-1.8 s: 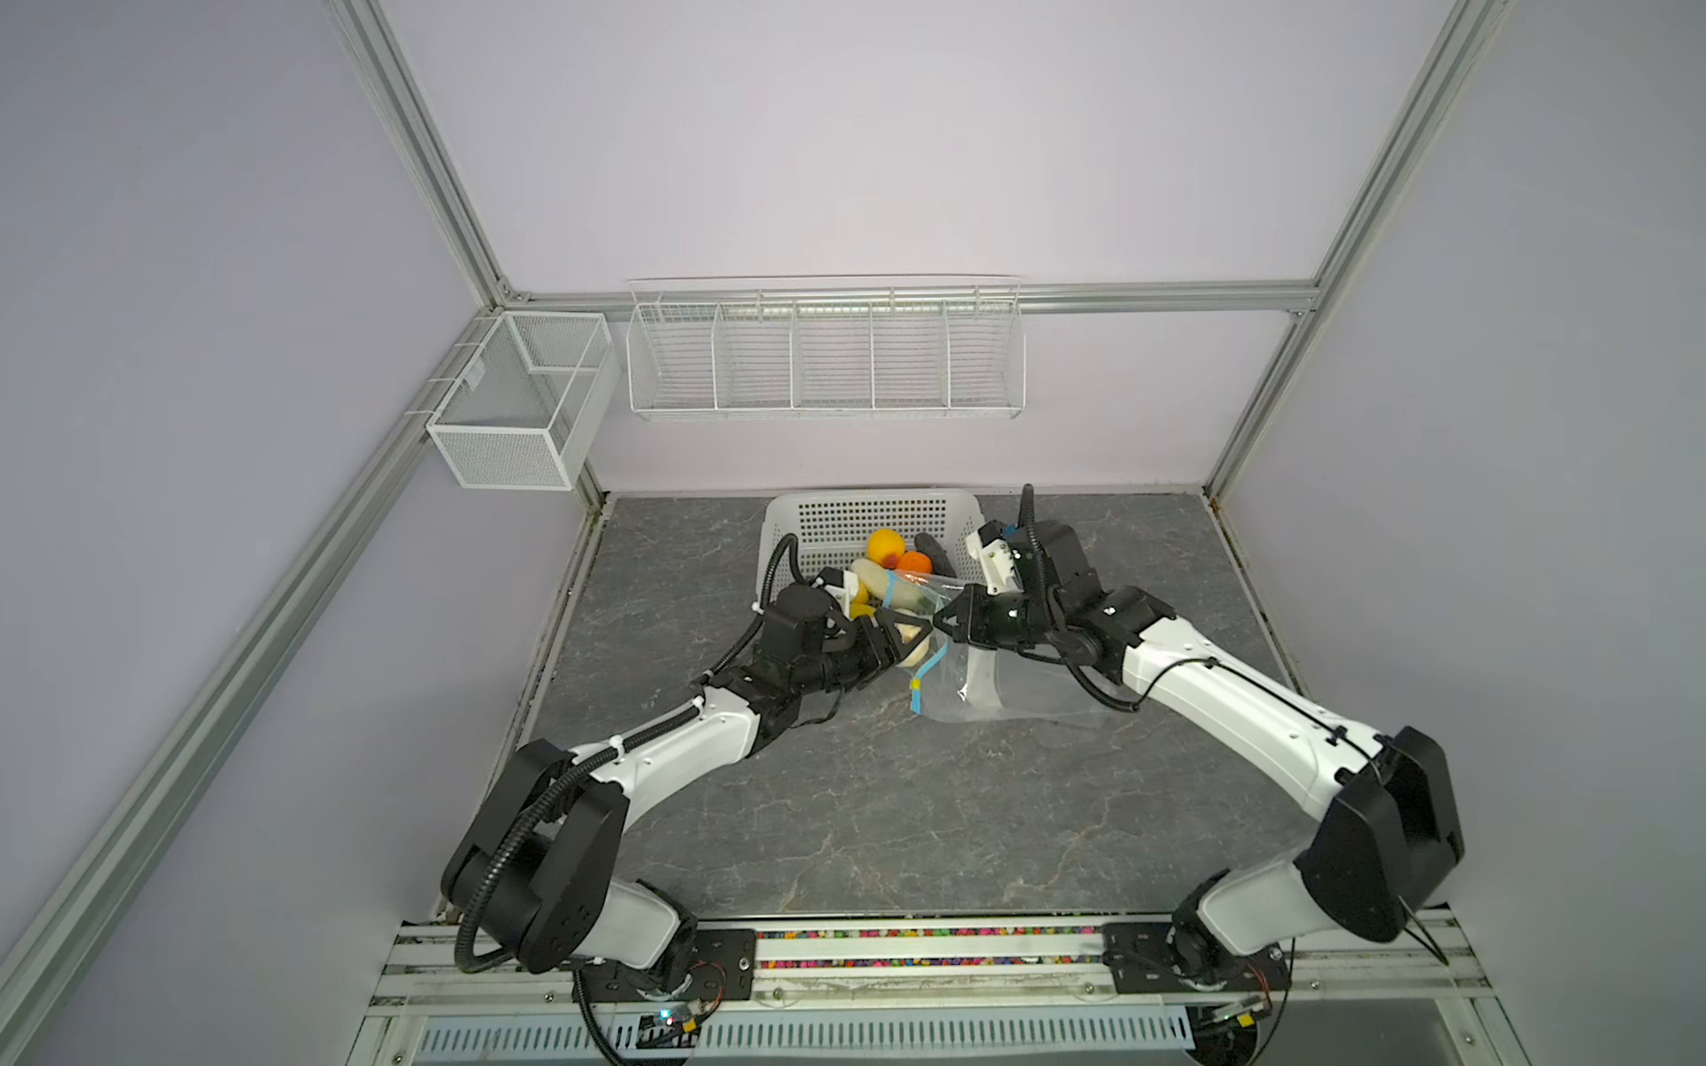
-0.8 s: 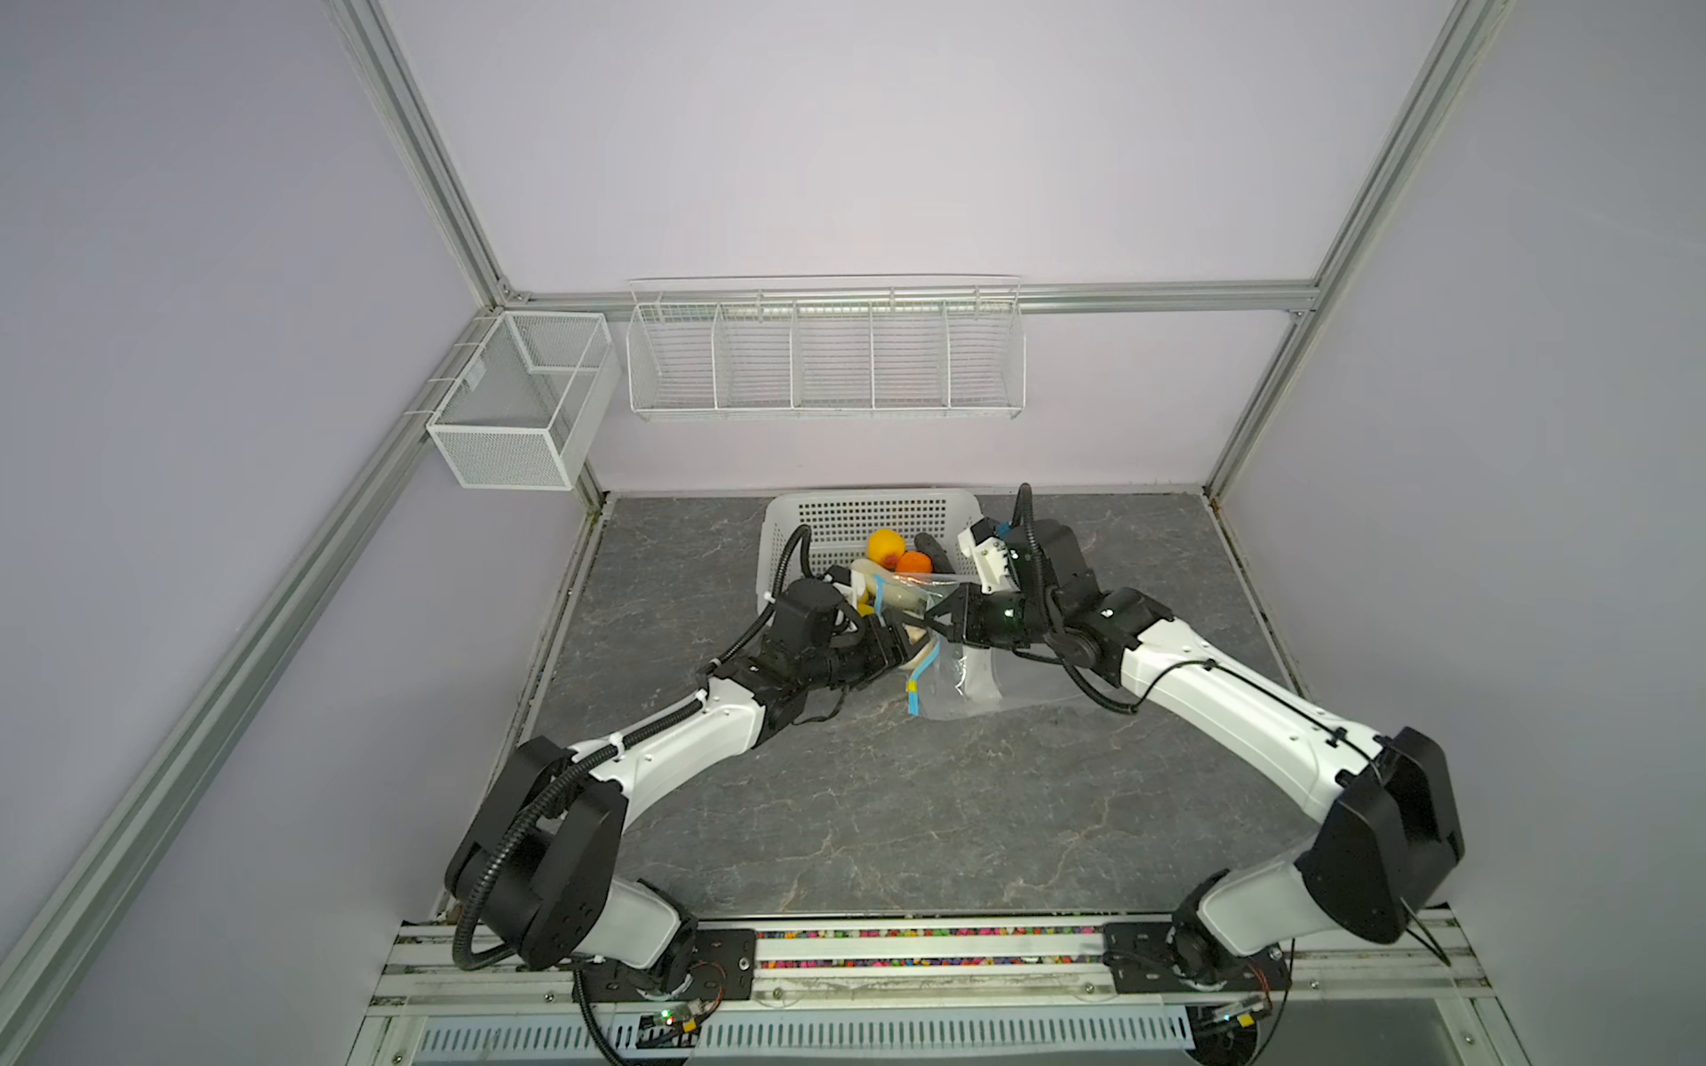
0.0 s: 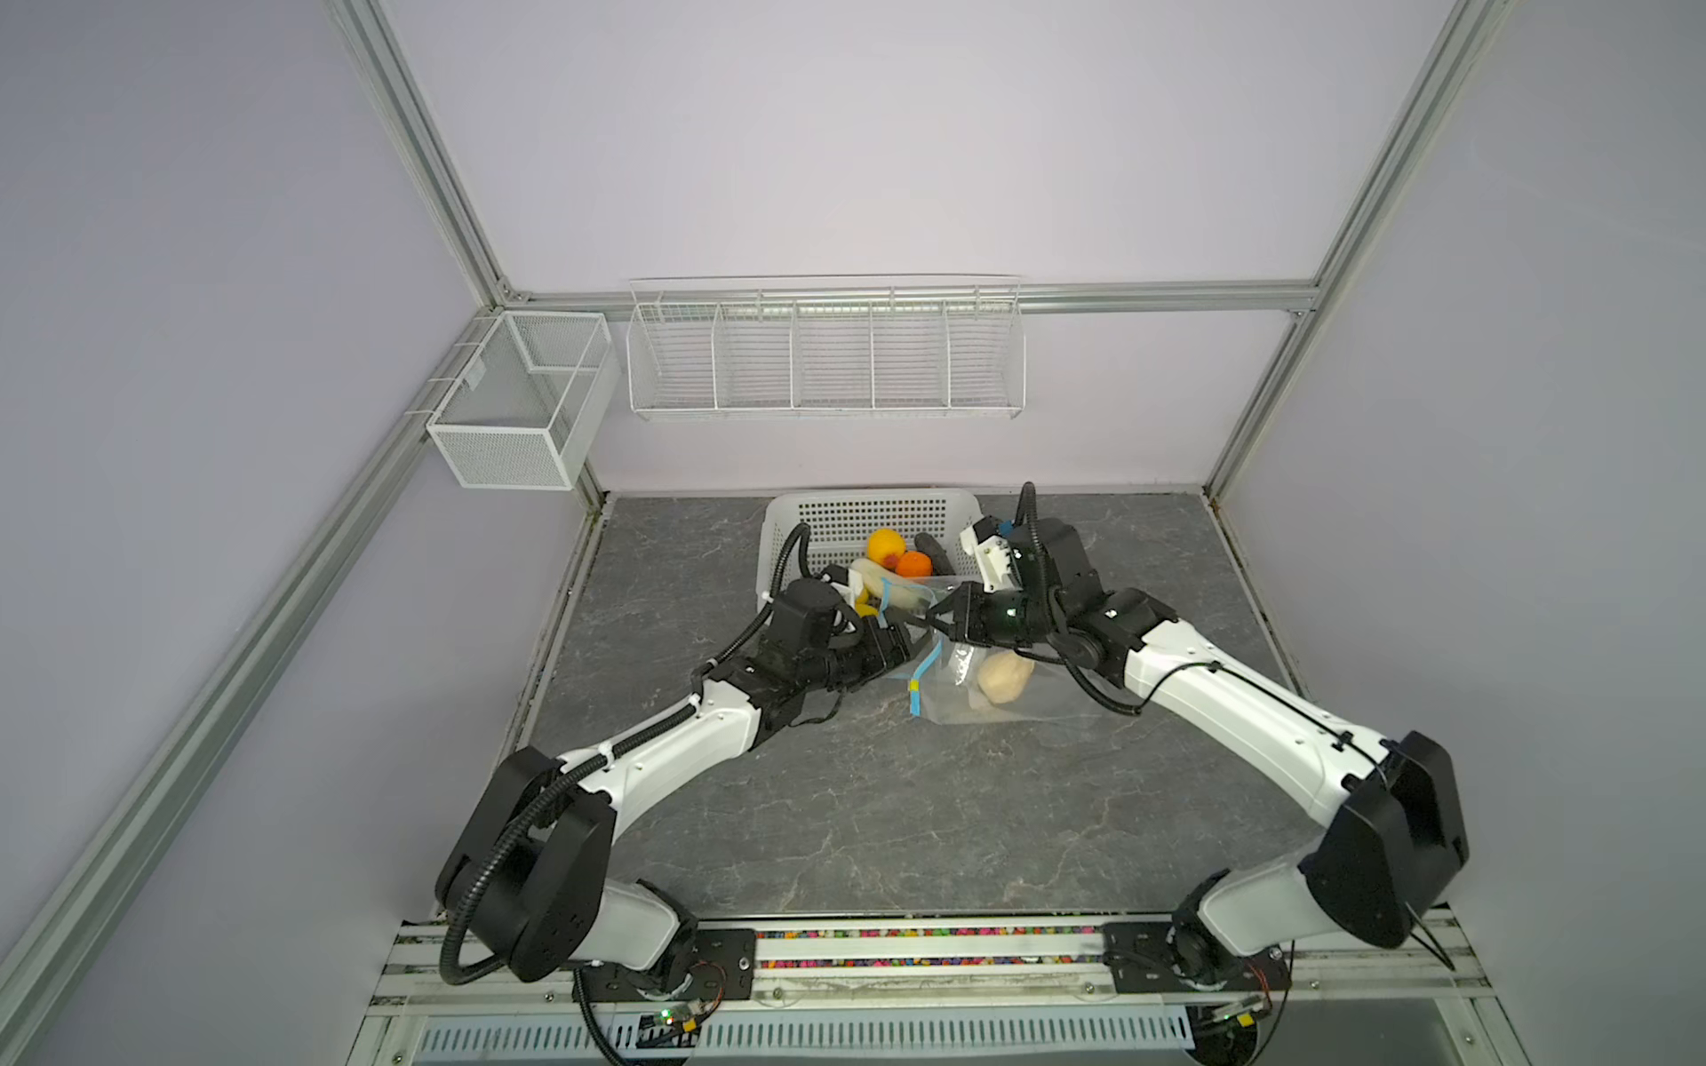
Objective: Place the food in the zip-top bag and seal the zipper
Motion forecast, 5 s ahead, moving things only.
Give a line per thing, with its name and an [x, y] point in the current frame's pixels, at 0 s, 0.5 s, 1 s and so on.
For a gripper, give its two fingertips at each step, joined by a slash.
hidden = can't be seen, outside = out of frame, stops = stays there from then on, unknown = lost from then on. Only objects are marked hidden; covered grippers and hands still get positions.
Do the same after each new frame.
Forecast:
round beige food: [1002, 677] [1049, 684] [1062, 687] stops
left gripper: [917, 656]/[912, 616] [910, 649]/[912, 616] [885, 604]/[888, 575] [865, 589]/[873, 563] [857, 593]/[876, 575] [850, 596]/[880, 584] [844, 596]/[876, 586] [838, 594]/[870, 586] stops

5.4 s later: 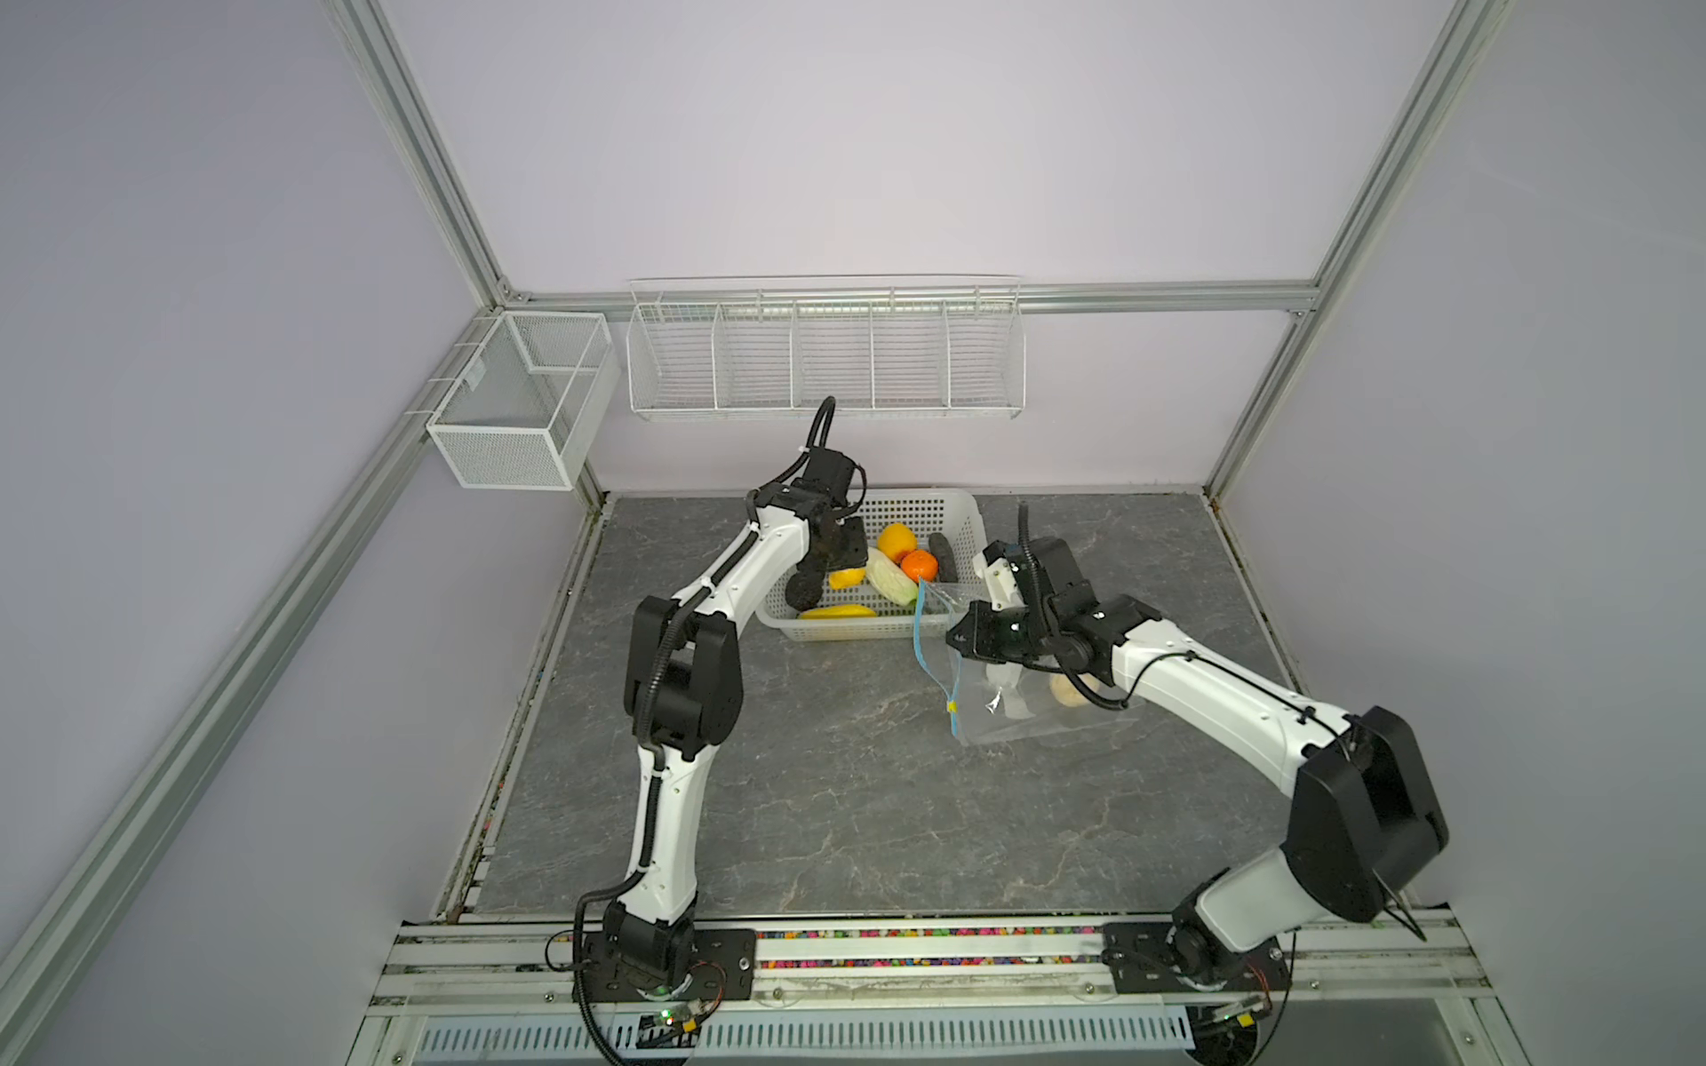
small yellow lemon: [845, 576] [842, 576] [850, 578] [890, 580] [927, 595] [938, 597] [938, 600] [938, 602] [940, 616] [990, 659] [1034, 692]
left gripper: [832, 576]/[861, 565] [829, 578]/[858, 565] [840, 581]/[866, 565] [880, 588]/[898, 563] [915, 603]/[934, 576] [925, 605]/[944, 578] [925, 608]/[944, 581] [925, 610]/[944, 584] [929, 622]/[948, 596] [928, 625]/[952, 593] [914, 614]/[940, 578]

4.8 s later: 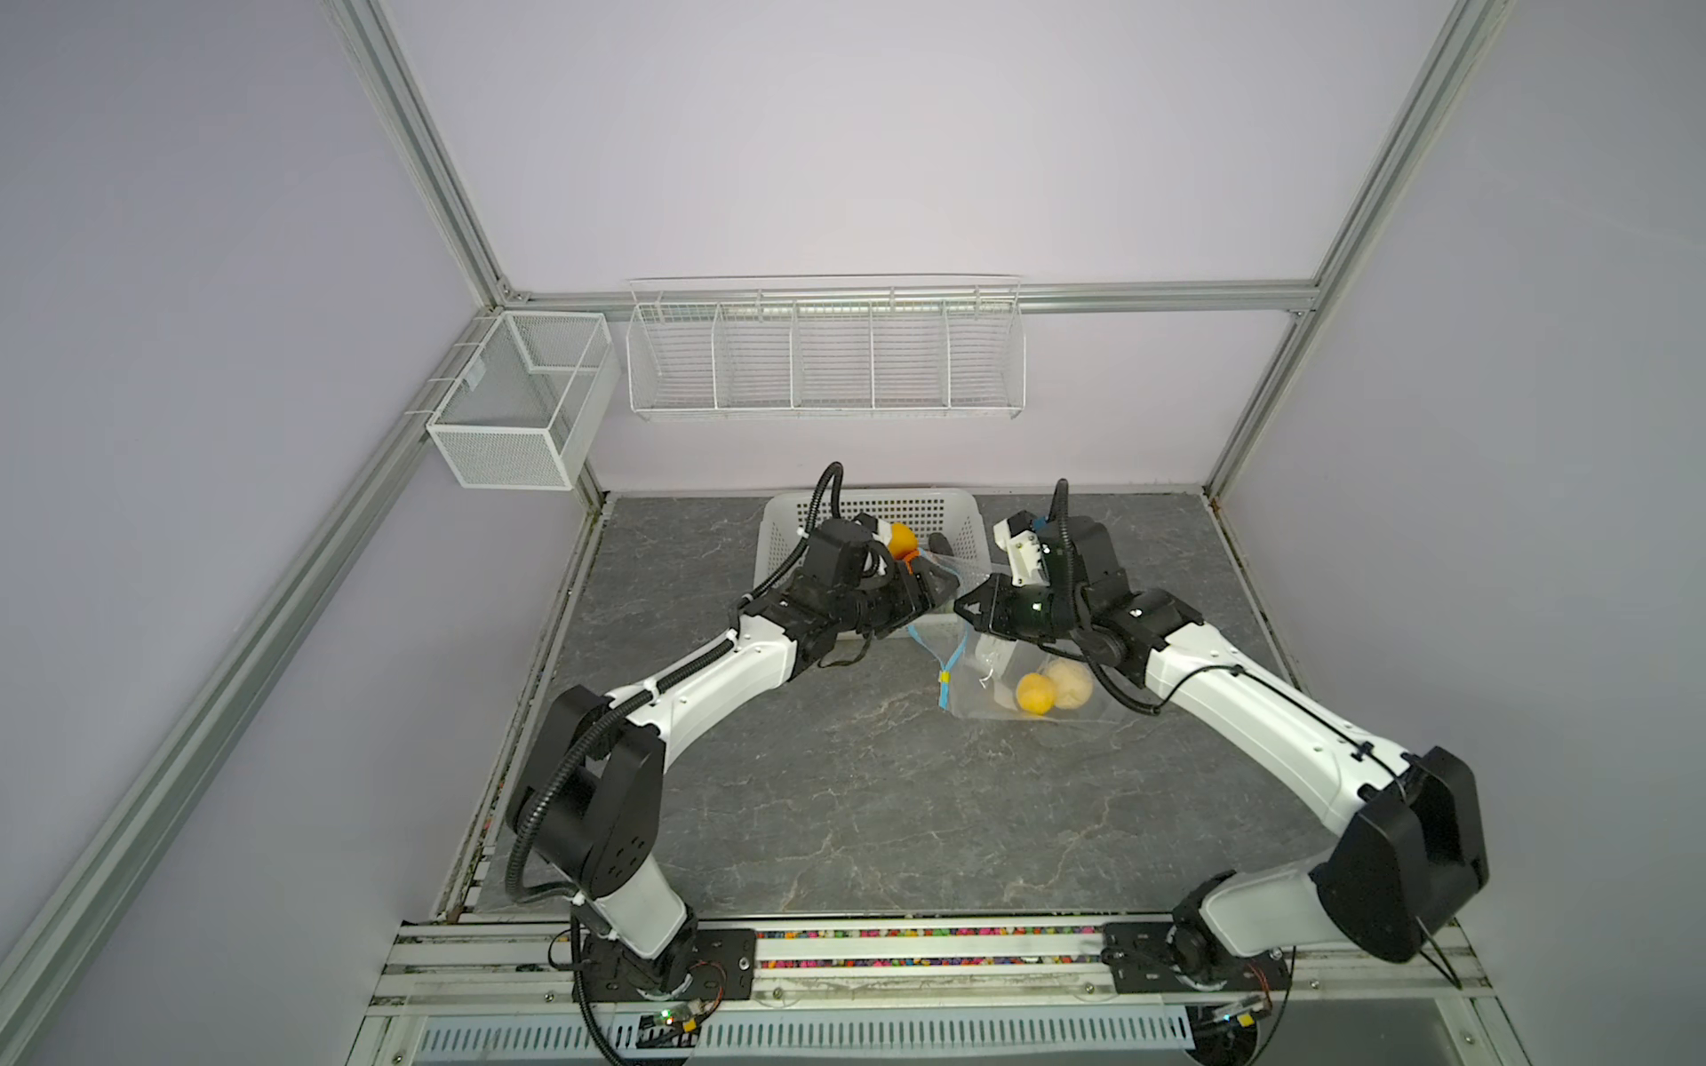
dark avocado: hidden hidden hidden [802, 592] [802, 592] [802, 592] [807, 587] [808, 586] [808, 580] [821, 568] [869, 582]
left gripper: [925, 624]/[954, 586] [897, 600]/[918, 565] [862, 584]/[880, 553] [827, 585]/[851, 562] [808, 597]/[842, 584] [799, 599]/[842, 588] [797, 595]/[832, 587] [797, 594]/[827, 586] [798, 588]/[827, 577] [810, 578]/[837, 560] [863, 597]/[883, 570]

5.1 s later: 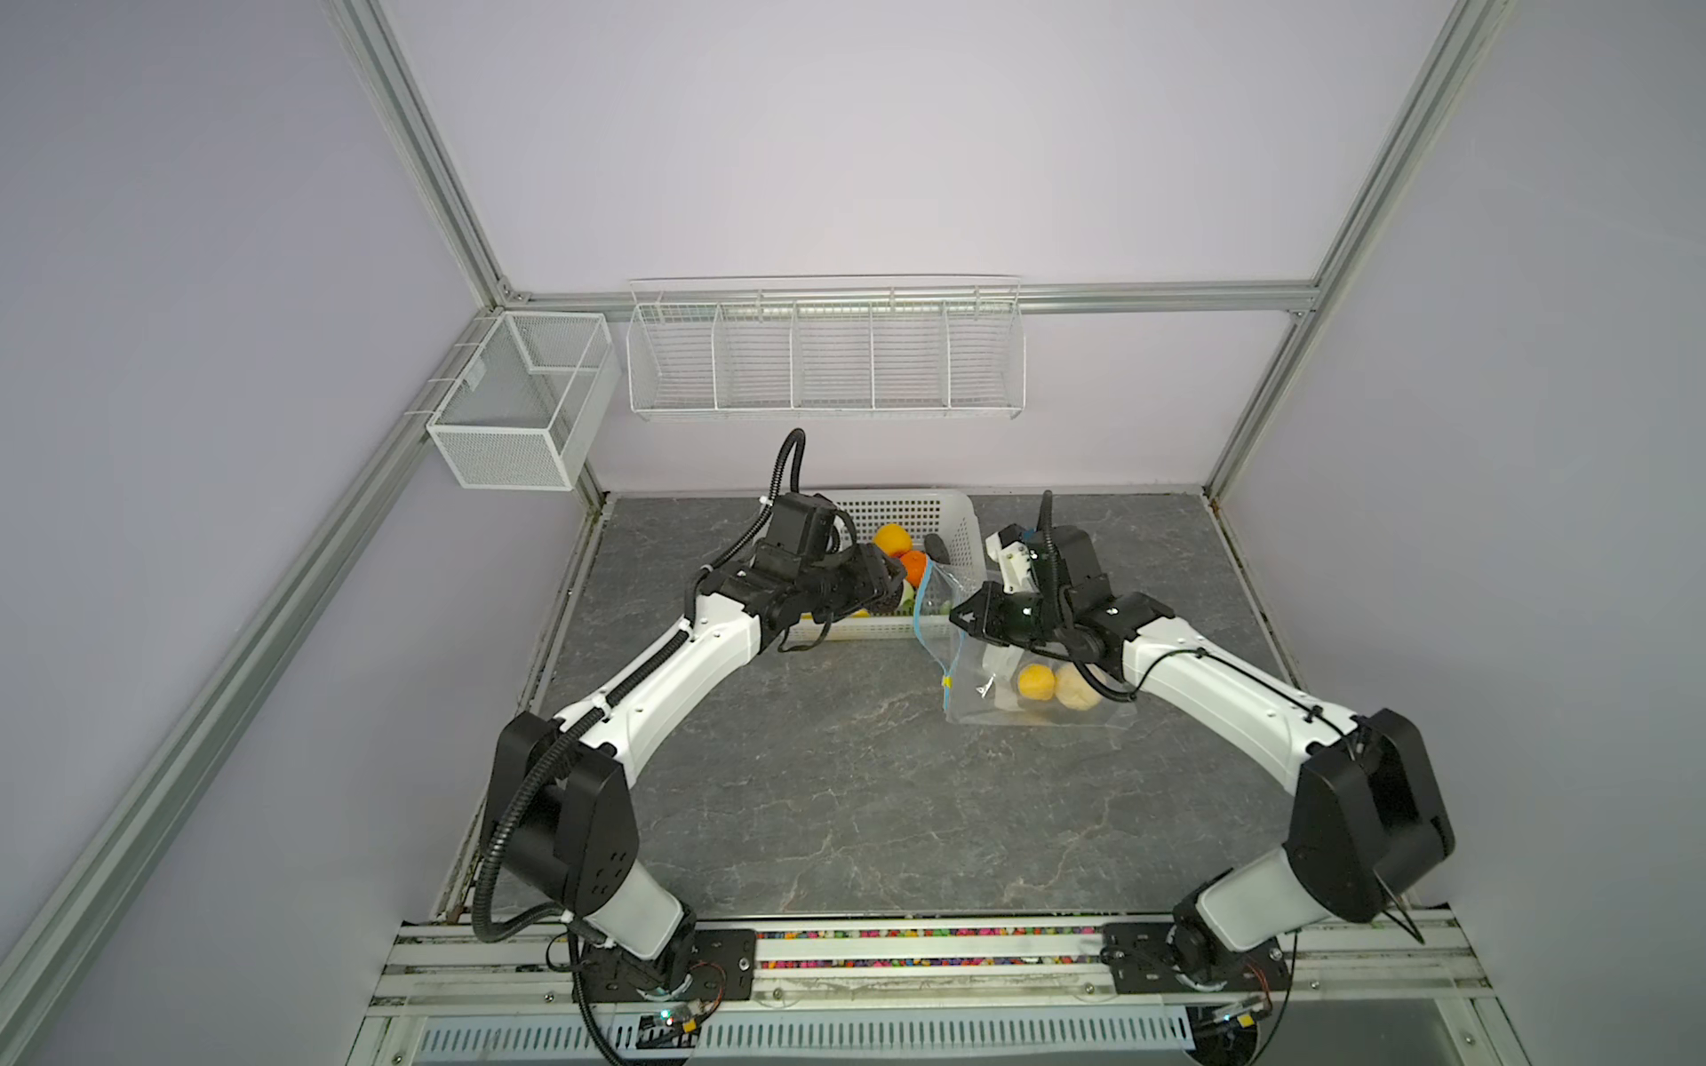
dark avocado: [882, 586] [911, 590] [928, 595] [933, 606] [933, 616] [933, 620] [935, 628] [938, 629] [1003, 659] [1014, 665] [1015, 666]
left gripper: [877, 602]/[896, 573] [906, 606]/[923, 577] [923, 611]/[939, 582] [928, 621]/[946, 595] [928, 629]/[947, 605] [928, 634]/[949, 610] [930, 641]/[949, 617] [930, 645]/[951, 616] [926, 647]/[952, 609] [897, 621]/[919, 586] [865, 590]/[882, 560]

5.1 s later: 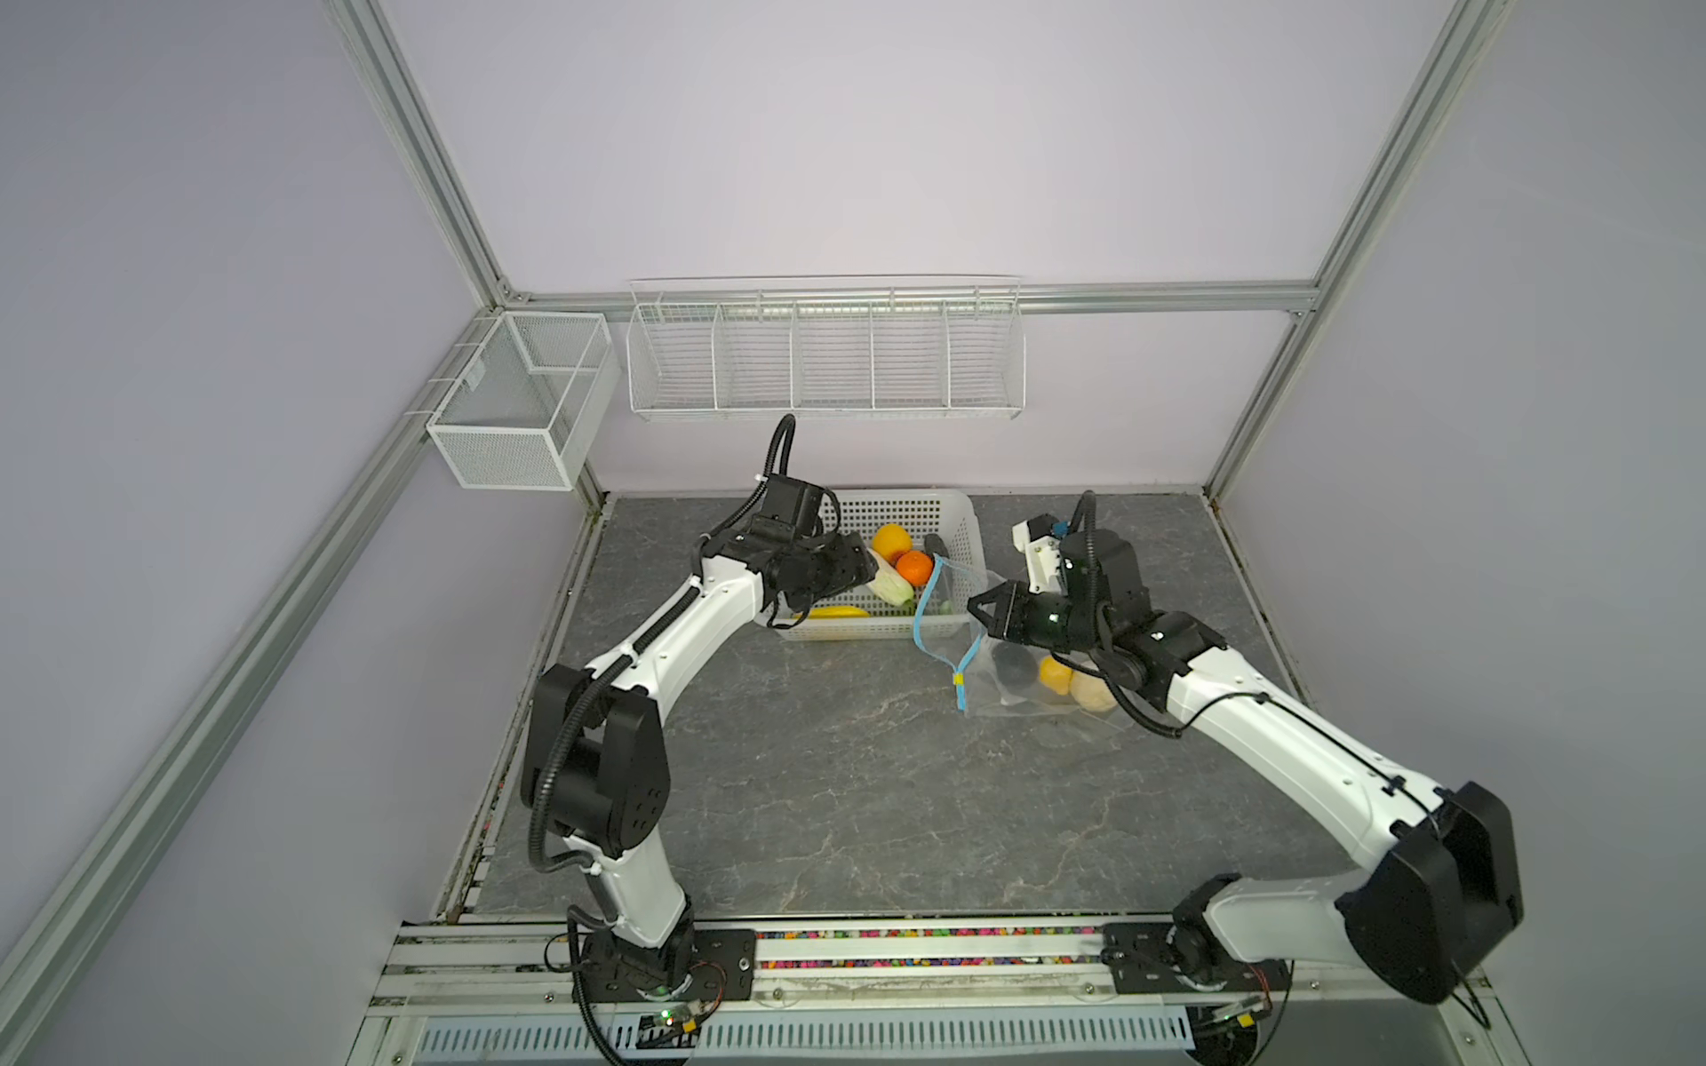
dark avocado: [1016, 666] [1040, 666] stops
left gripper: [861, 586]/[877, 557] [852, 592]/[869, 565] [845, 597]/[866, 572] [845, 598]/[869, 577] [857, 590]/[885, 571] [849, 584]/[881, 568] [834, 591]/[875, 570] [817, 616]/[880, 583] stops

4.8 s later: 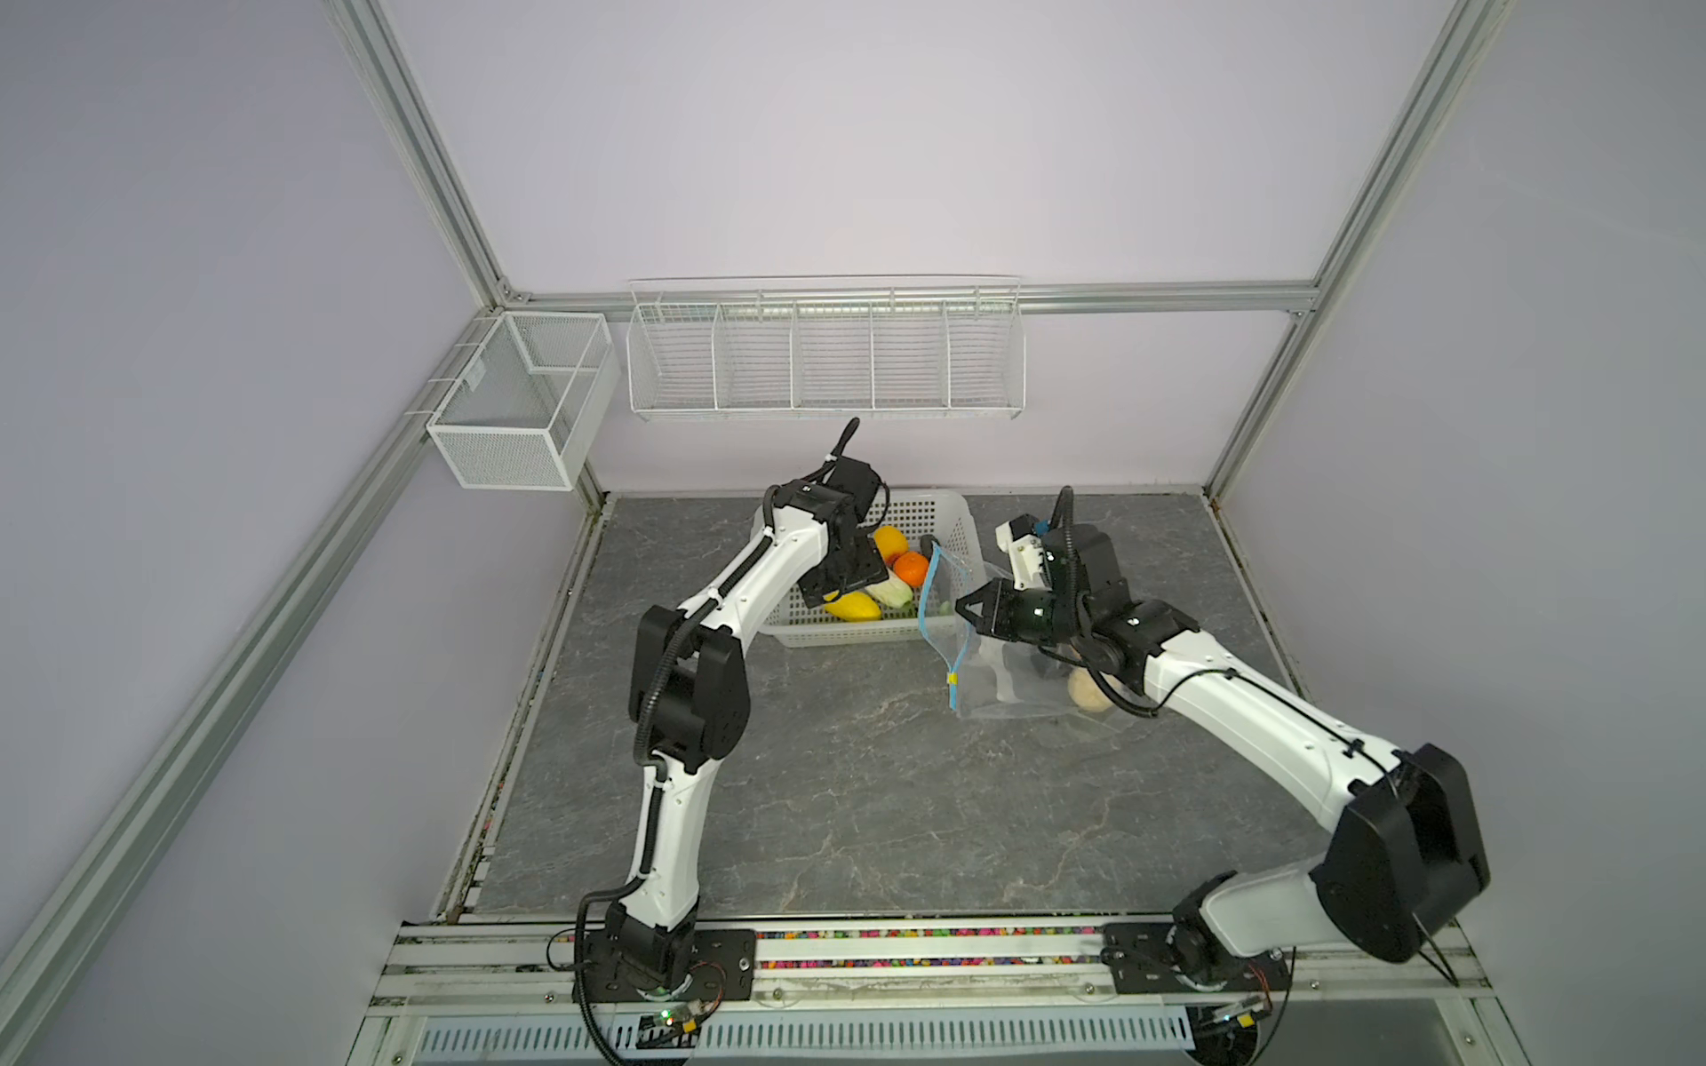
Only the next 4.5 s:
long yellow mango: [850, 605] [850, 605] [850, 605] [840, 597] [840, 600] [837, 591] [834, 583] [856, 584] [882, 592] [906, 573]
left gripper: [824, 602]/[885, 576] [816, 616]/[872, 589] [818, 616]/[872, 592] [813, 600]/[864, 576] [821, 597]/[858, 581] [818, 591]/[853, 574] [815, 585]/[848, 567] [840, 586]/[872, 568] [866, 597]/[890, 573] [893, 584]/[914, 557]

